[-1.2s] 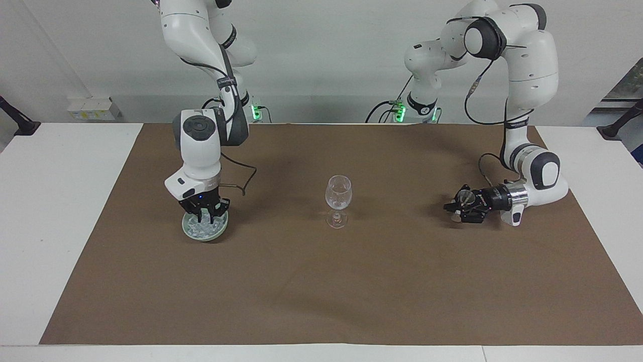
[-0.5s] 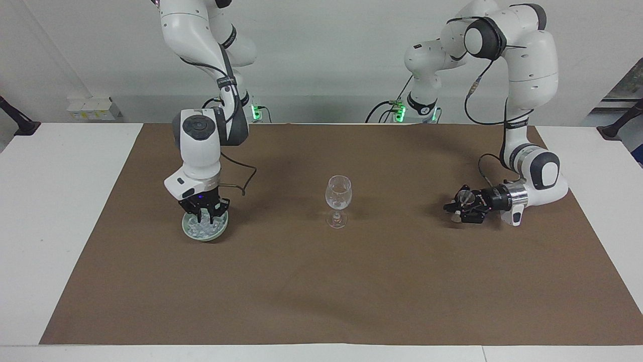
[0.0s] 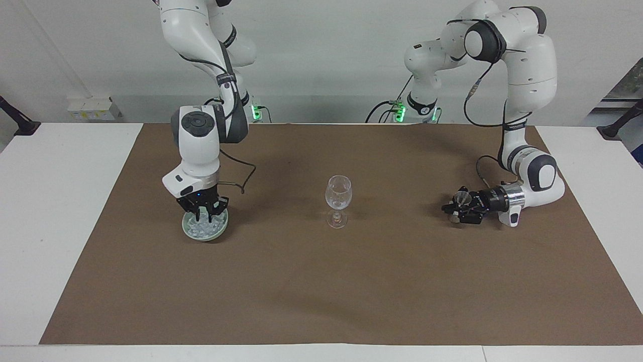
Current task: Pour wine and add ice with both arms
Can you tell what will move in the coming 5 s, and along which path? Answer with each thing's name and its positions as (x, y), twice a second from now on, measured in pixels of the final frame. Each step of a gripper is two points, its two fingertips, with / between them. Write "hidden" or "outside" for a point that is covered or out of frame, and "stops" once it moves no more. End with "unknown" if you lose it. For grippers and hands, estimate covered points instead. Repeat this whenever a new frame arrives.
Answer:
clear ice cube: (204, 216) (206, 215) (213, 209) (222, 196) (238, 175) (267, 163) (298, 164) (320, 168) (331, 173) (337, 180) (339, 184)
robot's left gripper: (444, 212)/(443, 210) (447, 216)/(442, 206) (457, 221)/(446, 199) (462, 220)/(451, 197) (473, 218)/(462, 196) (490, 214)/(480, 193) (509, 209)/(502, 189) (523, 207)/(518, 188) (539, 197)/(540, 182) (541, 186)/(556, 176) (529, 168)/(555, 160)
robot's right gripper: (199, 219)/(210, 220) (201, 218)/(211, 219) (207, 215)/(218, 216) (217, 199)/(228, 201) (231, 175)/(243, 176) (260, 164)/(272, 165) (295, 167)/(307, 168) (312, 168)/(324, 168) (328, 177)/(339, 178) (331, 183)/(343, 184) (333, 186)/(344, 187)

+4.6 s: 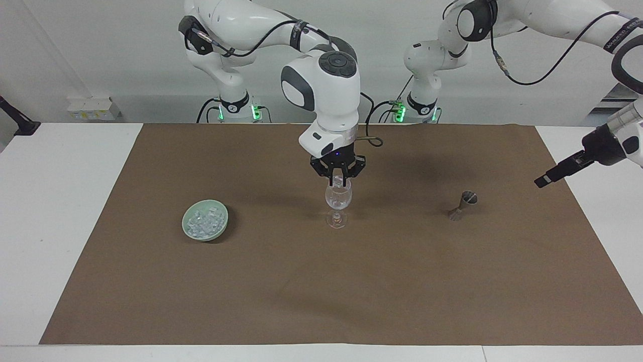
clear ice cube: (338, 181) (340, 184) (340, 185) (339, 193) (339, 202) stops
robot's left gripper: (539, 184)/(556, 174) (527, 165)/(554, 158) (508, 147)/(539, 142) (486, 139)/(518, 134) (477, 132)/(508, 128) (487, 127)/(521, 126) (479, 129)/(514, 129) (483, 127)/(517, 127) stops
robot's right gripper: (332, 184)/(343, 184) (333, 187)/(344, 187) (334, 188)/(345, 189) (333, 188)/(345, 189) (333, 187)/(345, 188) (334, 179)/(347, 179) (309, 171)/(340, 173) (257, 163)/(293, 169) (207, 133)/(243, 139) (165, 119)/(200, 125) (143, 107)/(178, 114)

